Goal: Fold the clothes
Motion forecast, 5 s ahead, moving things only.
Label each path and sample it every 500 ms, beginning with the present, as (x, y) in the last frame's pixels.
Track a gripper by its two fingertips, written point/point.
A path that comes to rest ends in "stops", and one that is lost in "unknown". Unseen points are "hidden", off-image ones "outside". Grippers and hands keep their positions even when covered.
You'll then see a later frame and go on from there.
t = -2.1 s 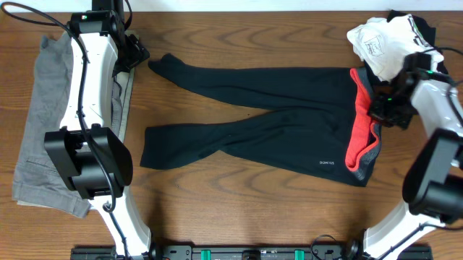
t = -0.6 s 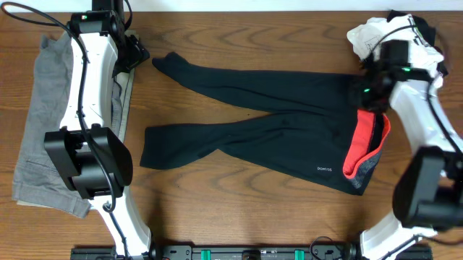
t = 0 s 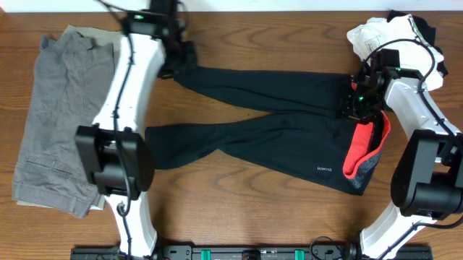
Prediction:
black leggings with red waistband: (287, 124) (287, 124) (287, 124) (287, 124) (287, 124) (287, 125) (294, 127) (309, 132) (316, 132) (322, 133) (322, 133)
robot's left gripper: (188, 70)/(188, 70) (221, 84)/(222, 84) (279, 96)/(280, 96) (286, 114)/(286, 114) (285, 114)/(286, 114) (285, 114)/(285, 114) (285, 114)/(286, 114) (285, 114)/(285, 114) (282, 113)/(283, 113) (228, 85)/(253, 88) (174, 52)/(196, 50)
robot's right gripper: (339, 116)/(346, 118) (339, 118)/(346, 120) (344, 117)/(352, 120) (344, 117)/(352, 120) (344, 126)/(352, 128) (353, 127)/(360, 129) (384, 143)/(390, 146) (406, 147)/(411, 151) (407, 131)/(413, 137) (382, 105)/(397, 113) (340, 96)/(355, 99)

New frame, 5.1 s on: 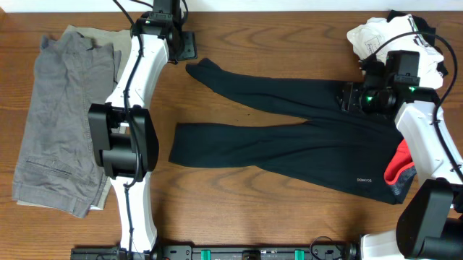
black leggings with red waistband: (322, 133) (322, 133) (317, 132) (285, 132) (265, 132) stops
robot's left gripper: (174, 52)/(192, 50) (188, 68)/(194, 68) (189, 66)/(190, 66) (136, 72)/(136, 72) (147, 80)/(160, 76) (162, 71)/(176, 67) (165, 76)/(178, 71) (167, 82)/(179, 77) stops
robot's right gripper: (337, 97)/(353, 99) (333, 98)/(349, 101) (333, 99)/(349, 102) (334, 96)/(350, 98) (332, 80)/(350, 81) (324, 89)/(337, 89) (332, 85)/(342, 85) (329, 85)/(347, 84) (336, 87)/(344, 87) (356, 77)/(356, 77) (351, 82)/(369, 83)

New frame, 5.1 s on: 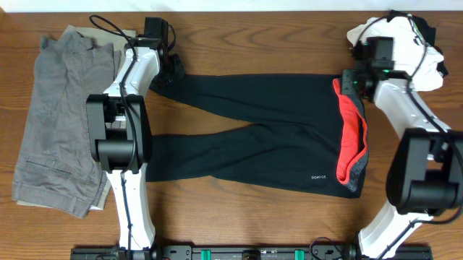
black leggings with red waistband: (265, 132) (265, 132) (265, 132) (268, 135) (268, 136) (268, 137) (268, 137) (268, 137) (270, 138) (273, 140) (276, 142)
robot's left gripper: (168, 80)/(179, 76) (167, 81)/(178, 77) (167, 81)/(178, 77) (167, 82)/(178, 78) (166, 84)/(177, 80) (153, 95)/(170, 89) (137, 87)/(164, 75) (169, 125)/(194, 118) (171, 123)/(194, 118) (172, 129)/(195, 124) (172, 129)/(195, 124)
robot's right gripper: (344, 81)/(361, 81) (337, 83)/(349, 82) (355, 83)/(355, 83) (365, 89)/(365, 89) (386, 87)/(418, 98) (354, 102)/(384, 115) (328, 138)/(366, 141) (334, 160)/(370, 161) (332, 177)/(366, 181) (357, 175)/(392, 185) (392, 158)/(424, 182)

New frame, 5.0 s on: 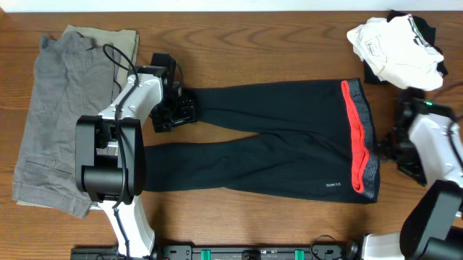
black leggings with red waistband: (276, 142) (276, 142) (276, 142) (276, 142) (276, 142) (274, 140) (268, 135) stops
robot's left gripper: (172, 129)/(195, 123) (165, 141)/(186, 135) (151, 144)/(174, 135) (135, 154)/(157, 144) (135, 154)/(155, 145) (144, 153)/(145, 153) (130, 128)/(131, 127) (112, 147)/(143, 131) (108, 167)/(137, 144) (132, 173)/(162, 156) (142, 168)/(173, 156)
robot's right gripper: (391, 160)/(424, 183) (360, 132)/(390, 152) (329, 121)/(360, 131) (327, 122)/(358, 132) (327, 124)/(358, 134) (327, 125)/(358, 134) (327, 126)/(358, 136) (331, 131)/(362, 141) (340, 162)/(367, 178) (321, 177)/(349, 194) (321, 167)/(352, 183)

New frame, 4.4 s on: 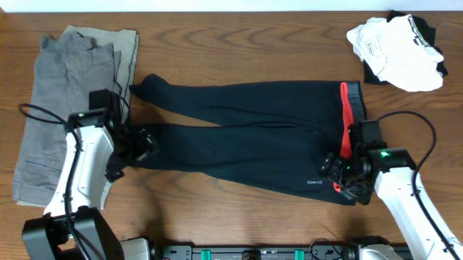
black leggings with red waistband: (266, 134) (266, 134) (266, 134) (266, 134) (266, 134) (266, 134) (266, 134) (267, 135) (268, 137) (270, 140) (276, 149)
robot's left gripper: (127, 172)/(157, 153) (142, 170)/(173, 159) (142, 177)/(160, 148) (141, 172)/(150, 147) (136, 184)/(142, 158) (132, 174)/(136, 152) (136, 163)/(136, 161) (145, 171)/(145, 170) (138, 167)/(138, 166) (137, 167)/(137, 167) (134, 162)/(135, 161)
robot's right gripper: (321, 174)/(349, 192) (320, 168)/(351, 183) (329, 164)/(359, 184) (338, 171)/(364, 199) (349, 169)/(366, 202) (346, 169)/(362, 201) (344, 169)/(360, 201) (342, 171)/(361, 201) (340, 178)/(361, 207) (347, 187)/(347, 187) (354, 205)/(354, 206)

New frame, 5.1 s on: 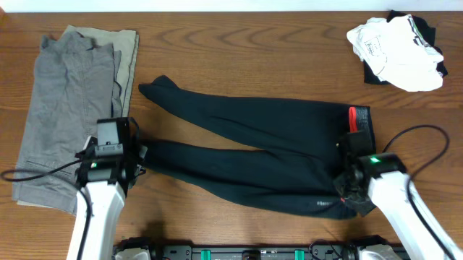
black leggings with red waistband: (278, 152) (276, 137) (275, 127) (274, 124) (273, 119) (273, 114) stops
robot's left gripper: (132, 159)/(133, 158) (126, 137)/(126, 137) (138, 96)/(138, 95) (148, 92)/(148, 91) (146, 85)/(146, 85) (134, 92)/(151, 67) (140, 105)/(164, 85) (143, 125)/(166, 107) stops
robot's right gripper: (354, 197)/(354, 198) (359, 178)/(360, 179) (356, 145)/(356, 145) (360, 125)/(360, 125) (356, 117)/(356, 117) (341, 87)/(366, 106) (310, 96)/(342, 101) (304, 116)/(322, 116) (304, 120)/(323, 122) (306, 120)/(323, 123) (308, 114)/(319, 116)

